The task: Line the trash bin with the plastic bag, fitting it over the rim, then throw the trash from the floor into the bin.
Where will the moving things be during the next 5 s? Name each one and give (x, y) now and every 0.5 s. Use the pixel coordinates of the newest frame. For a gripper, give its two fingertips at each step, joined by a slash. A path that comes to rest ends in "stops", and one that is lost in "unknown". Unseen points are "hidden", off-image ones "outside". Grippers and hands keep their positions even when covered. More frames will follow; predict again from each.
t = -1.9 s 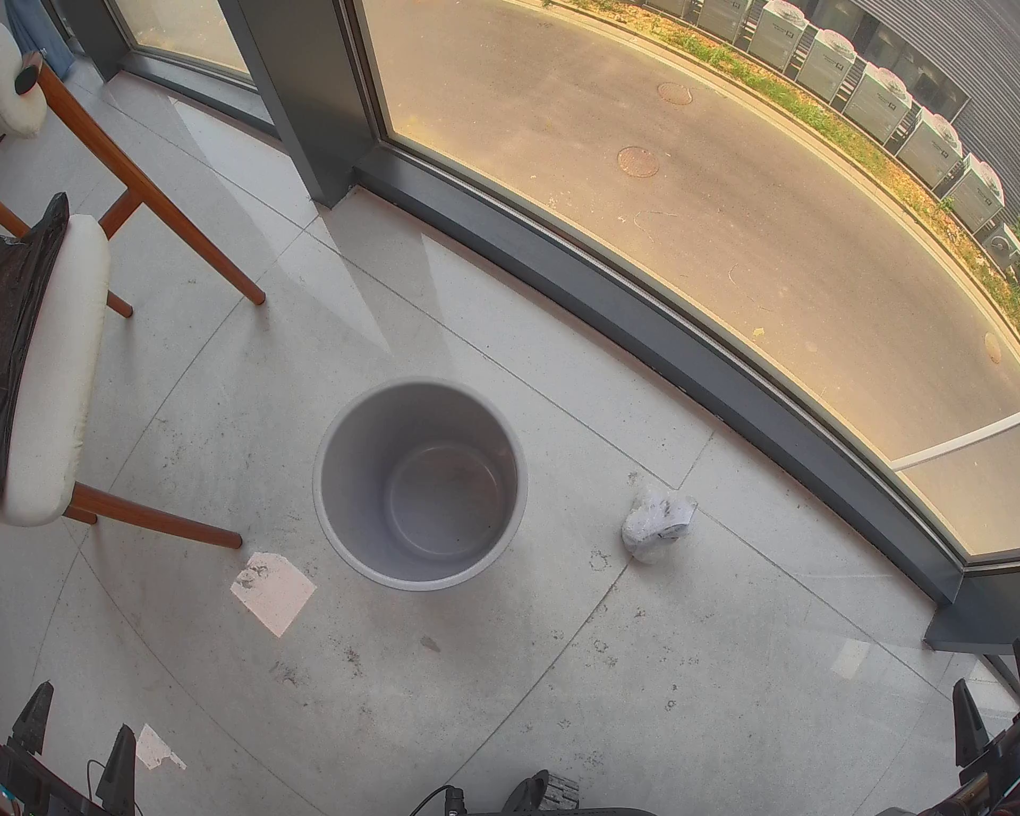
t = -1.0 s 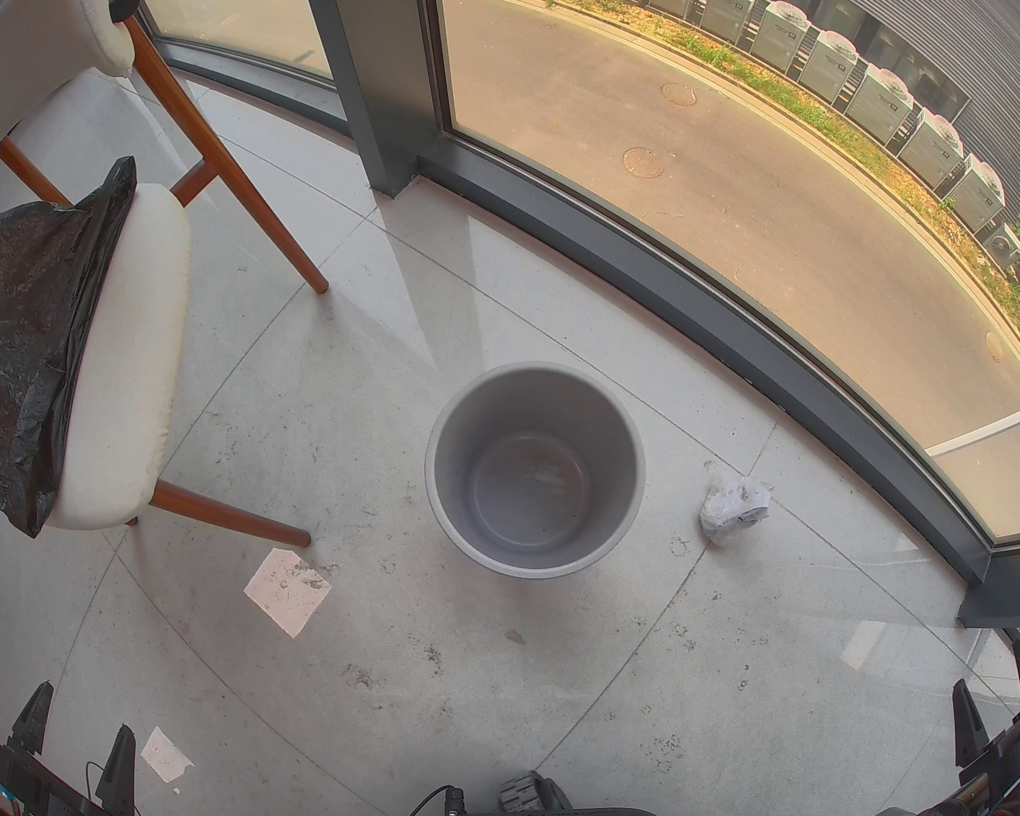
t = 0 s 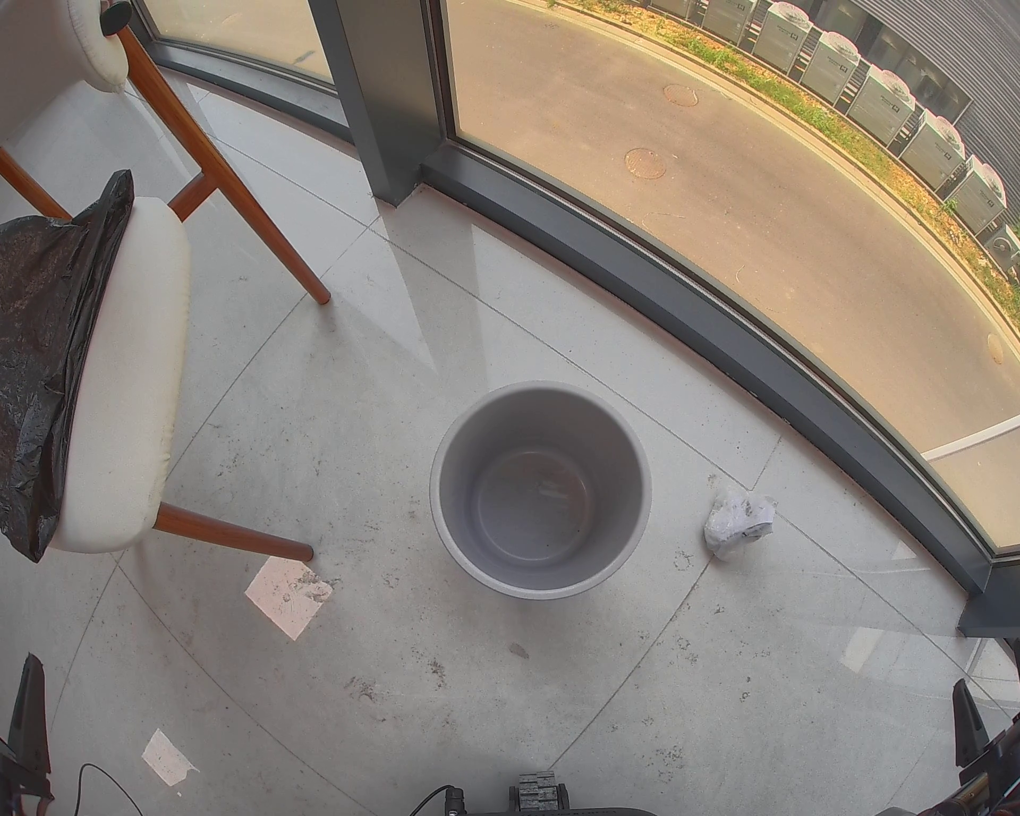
black plastic bag: (29, 347) (29, 347) (29, 347) (29, 347) (29, 347) (29, 347) (33, 345) (44, 340) (56, 335) (72, 348) (90, 339)
robot's left gripper: outside/(39, 661) outside/(15, 467) outside/(44, 338) (5, 329)/(52, 295) (26, 327)/(78, 322) (39, 329)/(91, 325) (56, 341)/(109, 340) (76, 338)/(81, 337) (99, 353)/(101, 353) (99, 347)/(100, 346) (81, 329)/(79, 326)

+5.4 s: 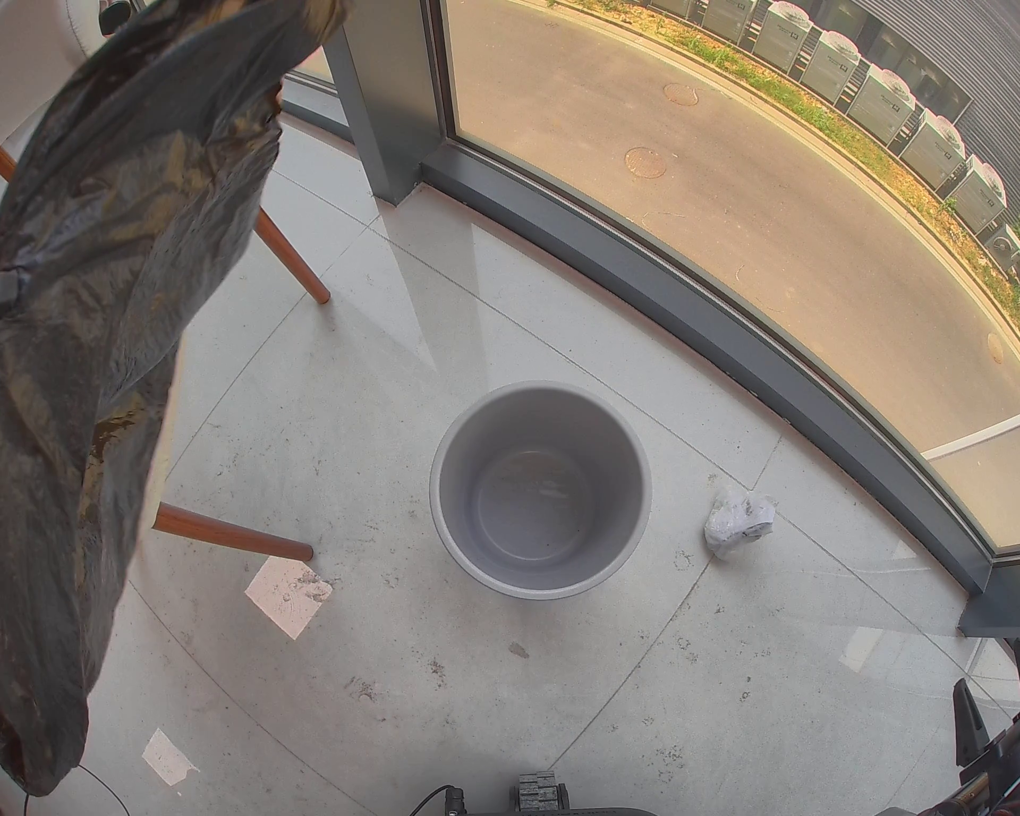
black plastic bag: (105, 327) (197, 335) (252, 309) (288, 322) (350, 328) (418, 330) (496, 342) (588, 369) (623, 392) (621, 410) (620, 418)
robot's left gripper: (21, 287)/(13, 280) (9, 246)/(1, 240) (119, 235)/(114, 232) (282, 141)/(280, 135) (289, 151)/(284, 144) (390, 184)/(389, 181) (527, 324)/(530, 324) (639, 398)/(645, 402) (640, 440)/(646, 443) (637, 450)/(643, 453) (637, 455)/(643, 458)
robot's right gripper: (961, 681)/(1014, 644) (961, 681)/(1015, 644) (961, 681)/(1014, 644) (961, 681)/(1015, 644) (961, 681)/(1015, 644) (961, 681)/(1014, 644) (961, 681)/(1014, 644) (961, 681)/(1015, 644) (960, 681)/(1015, 644) (1013, 646)/outside (1019, 475)/(1009, 460)

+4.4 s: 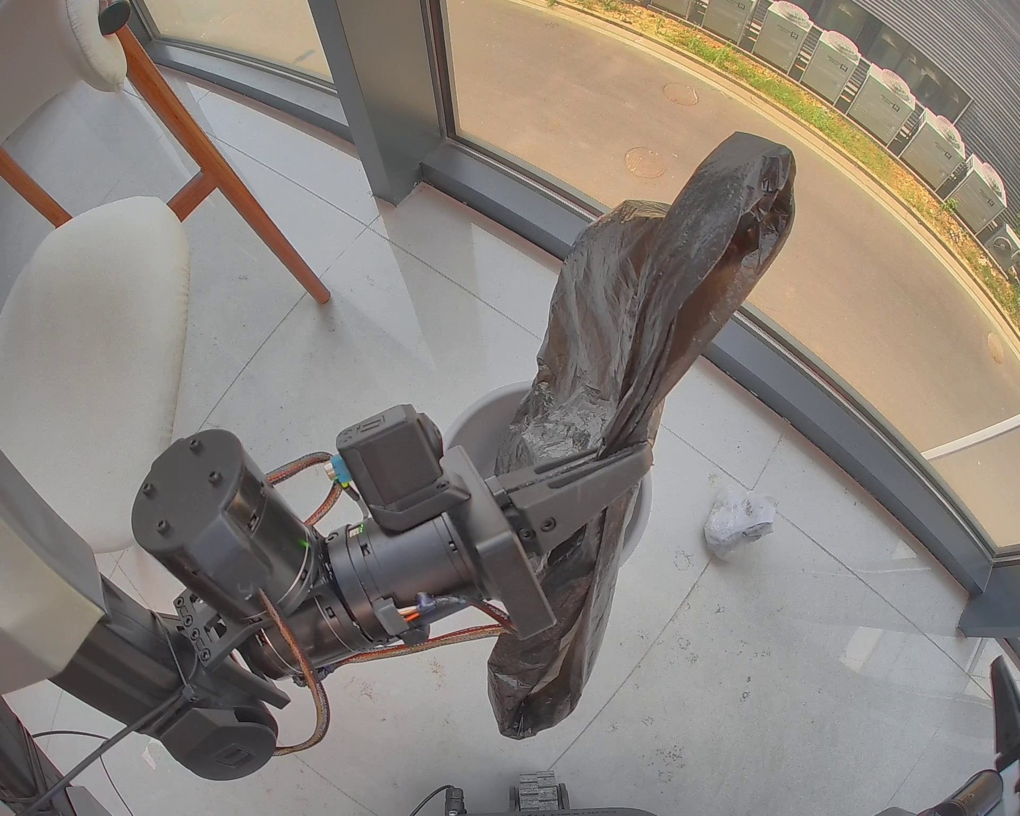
black plastic bag: (622, 408) (620, 417) (619, 425) (618, 445) (605, 470) (602, 473) (599, 469) (599, 466) (606, 476) (621, 497) (628, 505)
robot's left gripper: (637, 449)/(643, 453) (637, 451)/(642, 454) (638, 467)/(644, 471) (640, 499)/(645, 503) (628, 520)/(634, 523) (628, 533)/(633, 537) (630, 534)/(635, 538) (635, 532)/(640, 536) (633, 532)/(639, 535) (657, 586)/(662, 591) (659, 603)/(664, 608)
robot's right gripper: (993, 659)/outside outside (909, 426)/(917, 422) (789, 408)/(826, 400) (699, 368)/(760, 372) (637, 305)/(694, 330) (601, 305)/(603, 307) (586, 342)/(588, 344) (609, 479)/(611, 480) (649, 400)/(651, 401) (644, 284)/(645, 285)

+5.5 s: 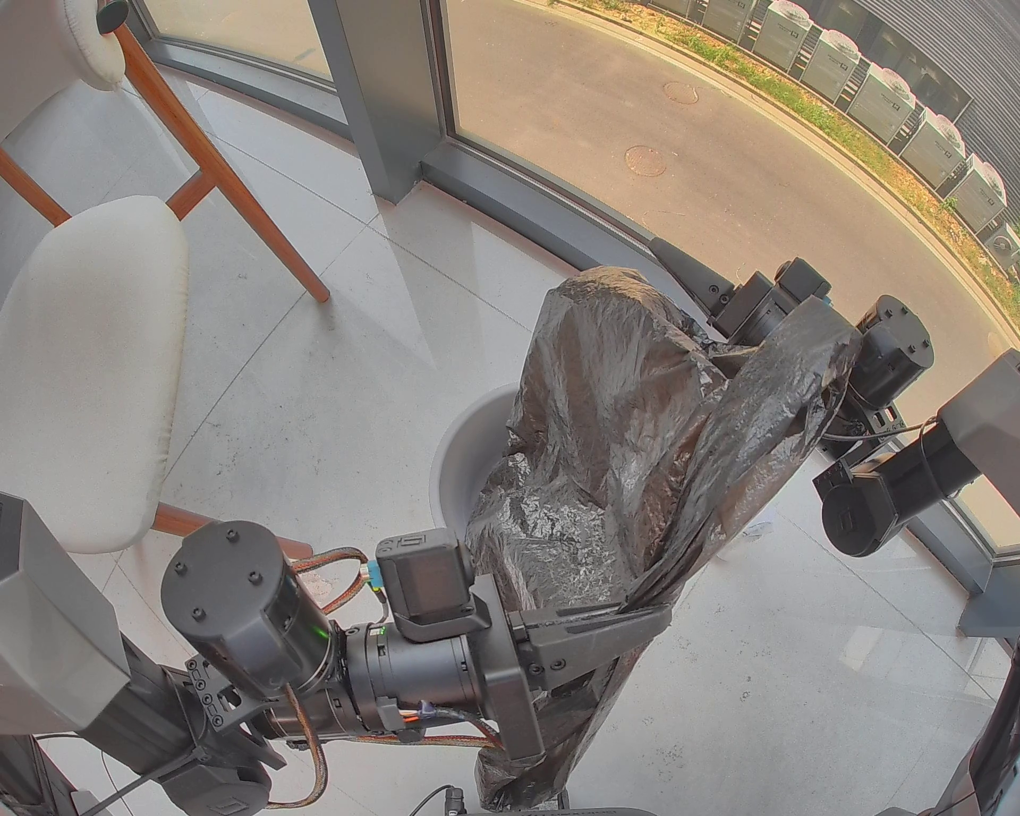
black plastic bag: (626, 502) (618, 534) (598, 567) (567, 556) (582, 530) (591, 506) (545, 498) (547, 506) (554, 507) (553, 516) (553, 518)
robot's left gripper: (659, 607)/(663, 612) (662, 618)/(667, 623) (655, 599)/(660, 603) (588, 524)/(593, 527) (576, 512)/(580, 514) (558, 504)/(562, 506) (556, 480)/(559, 479) (570, 498)/(573, 498) (570, 516)/(573, 516) (569, 535)/(572, 535) (568, 536)/(572, 537)
robot's right gripper: (652, 245)/(652, 246) (572, 370)/(573, 371) (533, 497)/(534, 497) (519, 487)/(520, 487) (546, 445)/(547, 446) (591, 488)/(592, 488) (528, 486)/(531, 486) (552, 461)/(602, 471) (668, 411)/(712, 438) (719, 401)/(760, 426) (668, 406)/(715, 431)

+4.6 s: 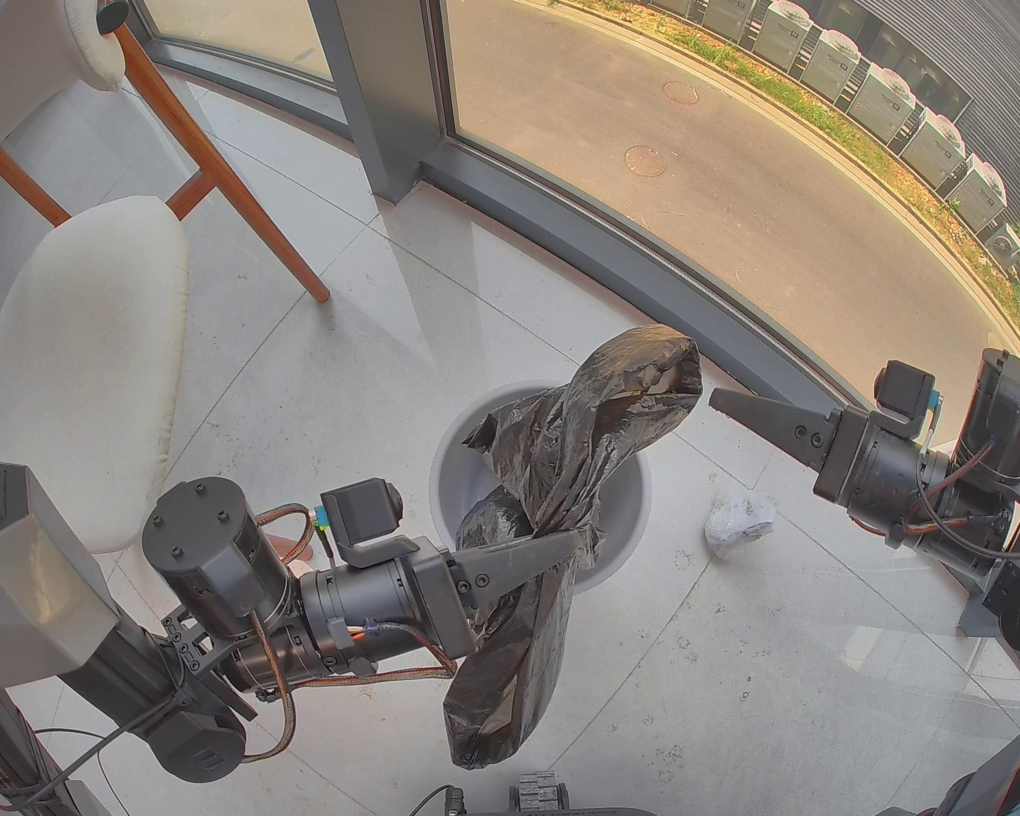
black plastic bag: (553, 518) (553, 518) (545, 526) (546, 518) (563, 496) (578, 488) (589, 491) stops
robot's left gripper: (568, 536)/(572, 537) (569, 537)/(572, 537) (568, 537)/(572, 538) (569, 547)/(572, 548) (568, 547)/(572, 548) (569, 549)/(573, 550) (550, 545)/(592, 554) (536, 581)/(604, 626) (569, 590)/(636, 640) (582, 571)/(650, 617) (600, 569)/(647, 602)
robot's right gripper: (714, 399)/(754, 425) (655, 404)/(703, 429) (597, 421)/(655, 442) (608, 415)/(613, 417) (649, 373)/(651, 374) (691, 406)/(693, 407) (686, 443)/(688, 444) (699, 415)/(701, 416) (695, 416)/(697, 417) (691, 417)/(692, 418) (675, 428)/(677, 428)

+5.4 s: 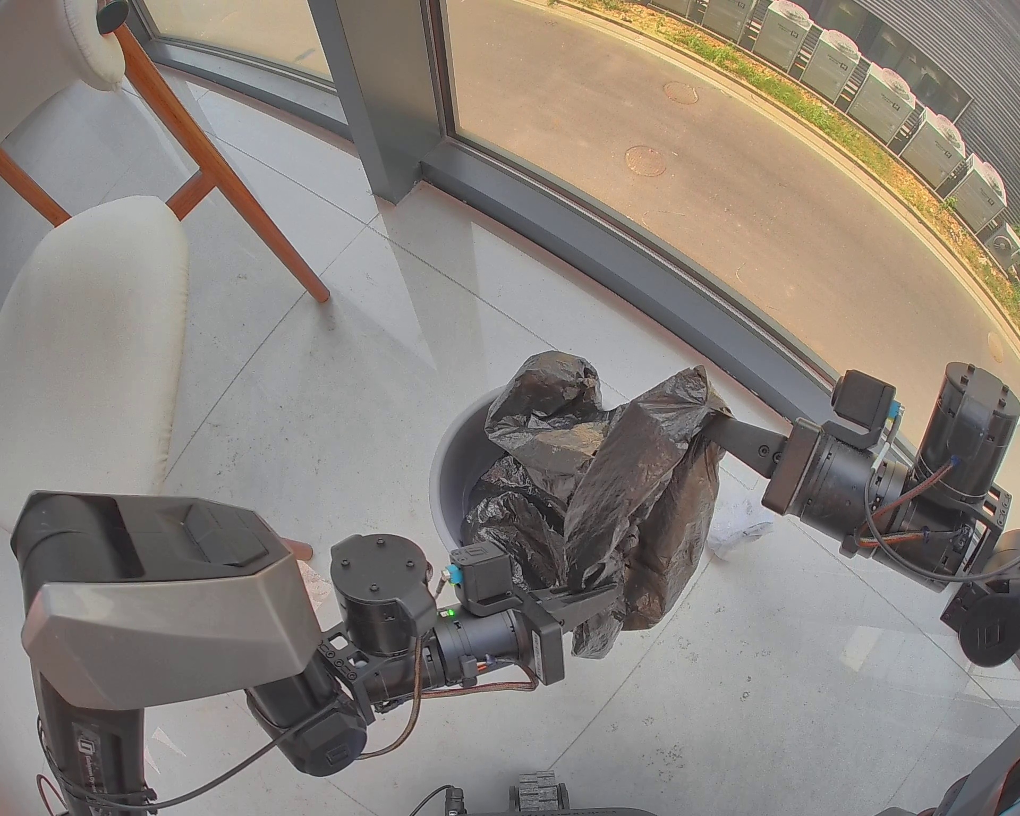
black plastic bag: (594, 496) (586, 499) (565, 493) (549, 487) (543, 478) (542, 485) (539, 490) (534, 487) (529, 492) stops
robot's left gripper: (610, 586)/(613, 589) (543, 508)/(546, 508) (465, 438)/(467, 438) (445, 409)/(447, 408) (430, 385)/(432, 384) (436, 401)/(438, 400) (444, 420)/(447, 420) (443, 421)/(445, 421) (432, 427)/(434, 427) (411, 442)/(451, 428) (424, 422)/(466, 406)
robot's right gripper: (689, 418)/(691, 419) (677, 439)/(680, 440) (663, 414)/(666, 414) (663, 408)/(666, 408) (675, 380)/(677, 382) (665, 397)/(667, 398) (652, 406)/(654, 407) (628, 384)/(666, 415) (653, 383)/(685, 414) (667, 368)/(698, 398) (656, 413)/(697, 441)

